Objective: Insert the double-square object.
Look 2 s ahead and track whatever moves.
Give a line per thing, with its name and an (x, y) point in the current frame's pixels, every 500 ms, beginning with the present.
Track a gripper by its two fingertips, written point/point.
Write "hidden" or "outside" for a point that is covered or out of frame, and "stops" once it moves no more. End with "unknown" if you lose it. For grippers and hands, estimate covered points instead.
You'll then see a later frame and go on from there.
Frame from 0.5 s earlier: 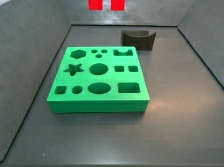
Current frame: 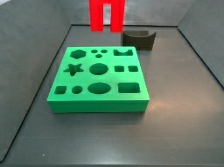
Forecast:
red double-square peg: (107, 10) (120, 31) (128, 42) (133, 49) (129, 51)
robot gripper: outside (103, 28)/(137, 29) (112, 39)/(144, 41) (118, 47)/(148, 48) (114, 50)/(144, 51)

